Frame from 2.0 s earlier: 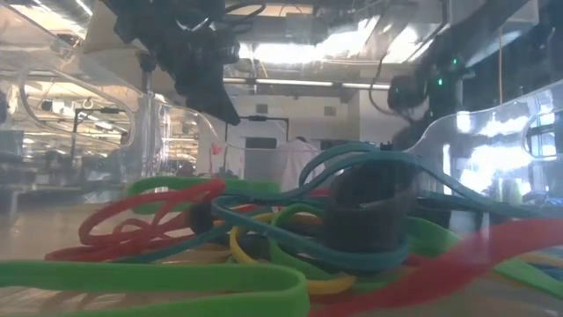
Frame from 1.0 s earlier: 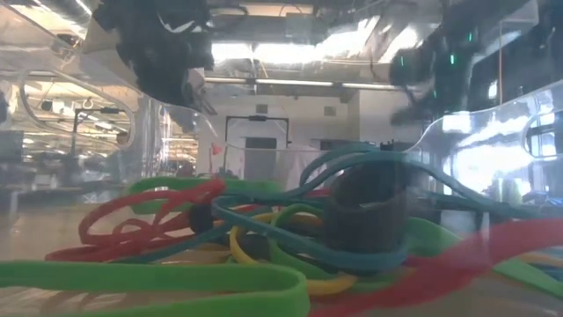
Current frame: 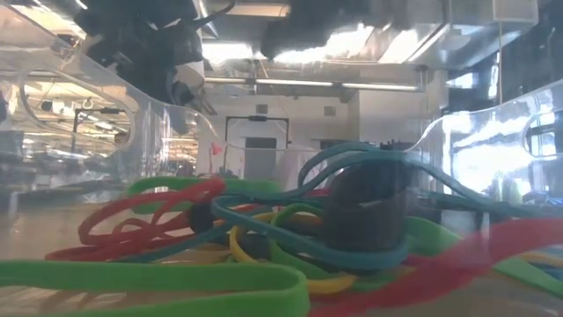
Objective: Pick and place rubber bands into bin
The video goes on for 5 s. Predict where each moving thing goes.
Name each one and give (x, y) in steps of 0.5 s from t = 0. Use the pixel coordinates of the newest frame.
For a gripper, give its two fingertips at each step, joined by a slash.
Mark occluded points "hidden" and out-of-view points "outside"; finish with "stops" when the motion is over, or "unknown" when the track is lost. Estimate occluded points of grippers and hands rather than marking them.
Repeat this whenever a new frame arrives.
wide black rubber band: (289, 37) (252, 70) (216, 102) (223, 146) (229, 180) stops
robot's left gripper: (183, 131)/(183, 131) (183, 131)/(183, 131) (181, 131)/(181, 131) (182, 131)/(182, 131) (181, 131)/(181, 131) (143, 138)/(143, 138) (145, 149)/(140, 149) (122, 213)/(102, 214) (134, 198)/(134, 198) (230, 78)/(229, 78) outside
robot's right gripper: (297, 42)/(297, 42) (241, 87)/(241, 87) (216, 102)/(240, 121) (243, 111)/(274, 139) (270, 113)/(286, 129) (331, 118)/(331, 118) (387, 84)/(387, 84) (429, 85)/(428, 88) (432, 90)/(431, 91) (458, 123)/(458, 124) (459, 123)/(458, 124)

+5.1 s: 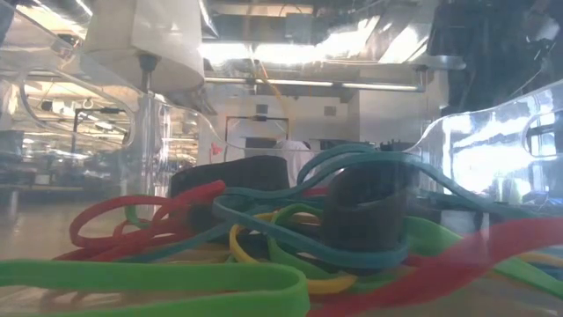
yellow rubber band: (258, 107) (211, 123) (230, 227) stops
robot's left gripper: outside (270, 93)/(267, 91) (297, 48)/(284, 25) (287, 26)/(287, 26) (258, 78)/(258, 78) (180, 104)/(180, 104) (154, 110)/(154, 110) (142, 123)/(142, 123) (139, 121)/(139, 121) stops
robot's right gripper: (459, 124)/(458, 124) (459, 123)/(459, 124) (469, 123)/(468, 124) (462, 115)/(462, 116) (549, 122)/(549, 122) outside outside outside outside outside outside

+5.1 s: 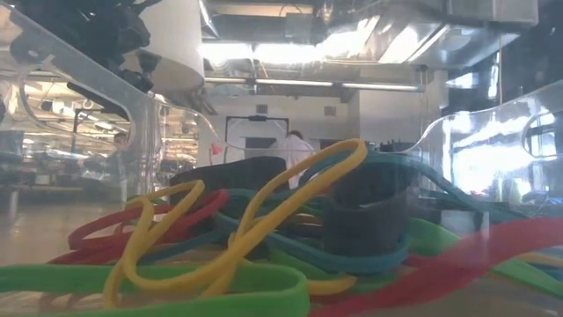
red rubber band: hidden hidden hidden (479, 101) (483, 191) (484, 213) stops
robot's left gripper: (136, 119)/(136, 119) (137, 119)/(136, 119) (136, 119)/(136, 119) (136, 119)/(136, 119) (136, 119)/(136, 119) (136, 119)/(136, 119) (148, 117)/(148, 117) (178, 139)/(178, 139) (240, 144)/(240, 144) (301, 119)/(301, 119) (355, 139)/(361, 134)
robot's right gripper: outside outside outside (473, 19)/(473, 19) (504, 52)/(504, 74) (395, 85)/(396, 87) (384, 114)/(384, 114) (412, 115)/(412, 115) (452, 154)/(451, 155) stops

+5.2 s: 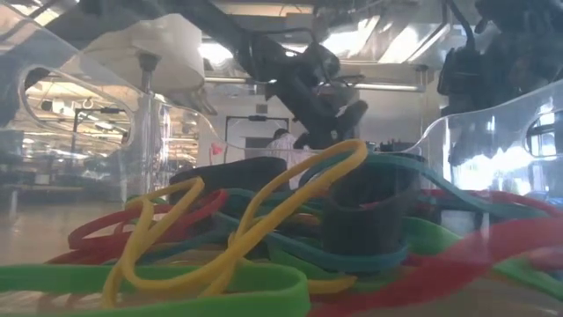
yellow rubber band: hidden hidden hidden hidden hidden hidden hidden hidden hidden (384, 92) (400, 80)
robot's left gripper: (349, 158)/(360, 153) (328, 176)/(344, 174) (322, 186)/(337, 182) (306, 175)/(321, 172) (254, 187)/(262, 190) (226, 206)/(232, 210) (244, 215)/(249, 215) (254, 209)/(254, 209) (335, 137)/(335, 137) (400, 14)/(400, 14) outside
robot's right gripper: (450, 156)/(449, 158) (452, 160)/(451, 161) (449, 158)/(449, 160) (440, 156)/(440, 158) (429, 152)/(429, 153) (428, 151)/(428, 152) (428, 151)/(429, 153) (428, 151)/(428, 152) (430, 151)/(430, 152) (475, 155)/(473, 156) (477, 154)/(476, 156)

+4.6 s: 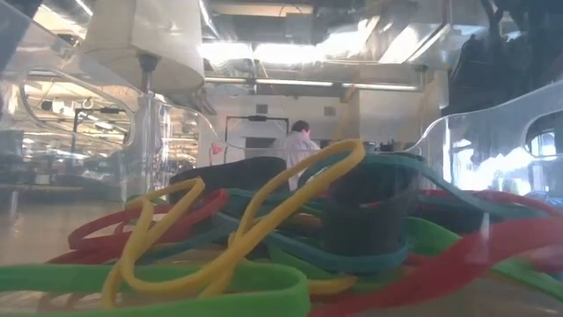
yellow rubber band: (230, 227) (230, 227) (230, 227) (230, 227) (230, 227) (230, 227) (230, 227) (230, 227) (230, 227) (187, 230) (150, 232)
red rubber band: (484, 213) (484, 213) (484, 213) (484, 213) (484, 213) (484, 213) (484, 213) (484, 213) (484, 213) (488, 207) (497, 225)
yellow rubber band: (384, 92) (400, 86) (397, 124) (383, 168) (374, 171) (374, 169) (374, 169) (374, 169) (374, 169) (369, 157) (405, 157)
robot's left gripper: outside outside (383, 32)/(383, 32) (345, 156)/(345, 156) (281, 119)/(258, 101) (271, 12)/(262, 4) (207, 92)/(207, 92) (198, 104)/(198, 104) (202, 108)/(202, 108) stops
robot's right gripper: (477, 155)/(476, 156) (476, 154)/(475, 155) (470, 146)/(469, 148) (482, 121)/(482, 121) (508, 134)/(508, 134) (466, 111)/(466, 111) (360, 58)/(360, 58) (325, 133)/(327, 133) (336, 189)/(341, 189) (333, 203)/(333, 203) (342, 198)/(342, 198)

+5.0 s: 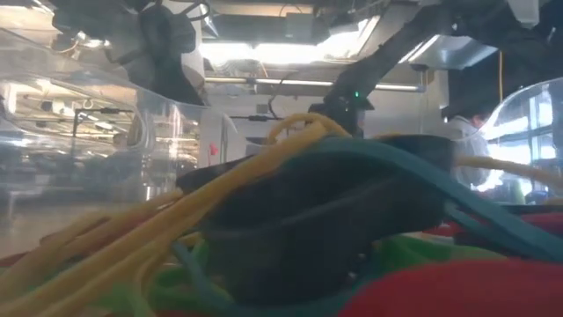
wide black rubber band: (238, 181) (238, 181) (238, 181) (238, 181) (237, 180) (236, 179) (227, 182) (218, 183) (216, 183) (199, 183) (182, 184)
yellow rubber band: (150, 232) (150, 232) (150, 232) (150, 232) (165, 232) (185, 231) (224, 239) (243, 236) (246, 234) (214, 239) (186, 240)
red rubber band: (497, 225) (497, 225) (497, 225) (497, 225) hidden hidden (475, 227) (474, 236) (473, 239) (463, 238) (444, 238)
yellow rubber band: (405, 157) (405, 157) (405, 157) (405, 157) (398, 154) (389, 150) (366, 174) (347, 180) (343, 180) (330, 179) (315, 178)
clear plastic bin: (301, 201) (301, 201) (301, 201) (301, 201) (300, 200) (299, 199) (296, 198) (290, 197) (289, 197) (283, 198) (277, 199)
robot's left gripper: (203, 109)/(203, 109) (203, 109)/(203, 109) (202, 110)/(202, 110) (204, 101)/(204, 101) (201, 65)/(200, 65) (193, 53)/(193, 53) (189, 49)/(189, 49) (186, 45)/(186, 45) (175, 15)/(175, 15) (169, 39)/(169, 39) (172, 63)/(172, 63)
robot's right gripper: (342, 198)/(342, 198) (336, 137)/(336, 137) (335, 48)/(335, 48) outside outside (480, 202)/(480, 202) (419, 231)/(419, 231) (371, 224)/(371, 224) (368, 222)/(368, 222) (341, 213)/(341, 213) (305, 204)/(305, 204)

